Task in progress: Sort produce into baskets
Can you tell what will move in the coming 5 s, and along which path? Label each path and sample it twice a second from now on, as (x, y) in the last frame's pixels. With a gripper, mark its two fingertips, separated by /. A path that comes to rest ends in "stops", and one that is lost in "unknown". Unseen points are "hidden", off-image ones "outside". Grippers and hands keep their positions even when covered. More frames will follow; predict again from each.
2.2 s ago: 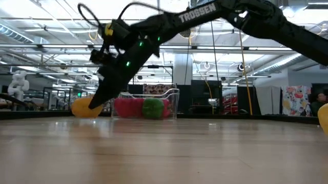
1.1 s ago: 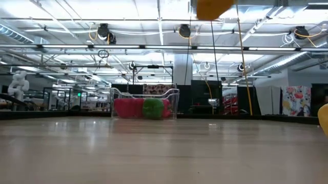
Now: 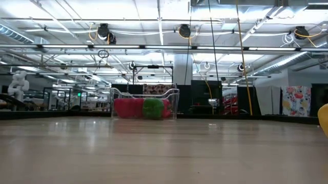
yellow produce piece: (326, 119) (326, 119) (326, 119) (326, 119) (326, 119) (325, 119) (324, 118) (326, 118) (323, 119) (323, 108) hidden
robot's left gripper: outside outside outside (271, 29)/outside (297, 60)/outside (283, 95)/(325, 103) (246, 79)/(271, 86) (223, 26)/(235, 6) (220, 23)/outside (220, 23)/outside (219, 21)/outside

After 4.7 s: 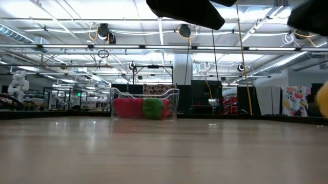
robot's left gripper: (219, 23)/outside (218, 16)/outside (217, 9)/outside outside outside outside outside outside (111, 20)/(111, 20) (91, 36)/(90, 36) (81, 41)/(81, 41)
robot's right gripper: outside outside outside outside outside outside outside (273, 5)/(273, 5) (239, 11)/(239, 11) (245, 43)/(245, 43) (253, 54)/(253, 54)

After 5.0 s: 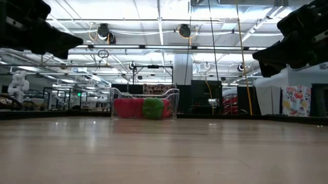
robot's left gripper: (81, 41)/(81, 41) (89, 40)/(89, 40) (88, 48)/(88, 47) (83, 44)/(83, 44) (83, 41)/(83, 41) (85, 46)/(85, 46) stops
robot's right gripper: (253, 54)/(253, 54) (257, 49)/(257, 49) (262, 46)/(262, 46) (269, 44)/(269, 44) (276, 32)/(276, 32) (277, 33)/(277, 33) (269, 38)/(269, 38) (267, 41)/(267, 41) stops

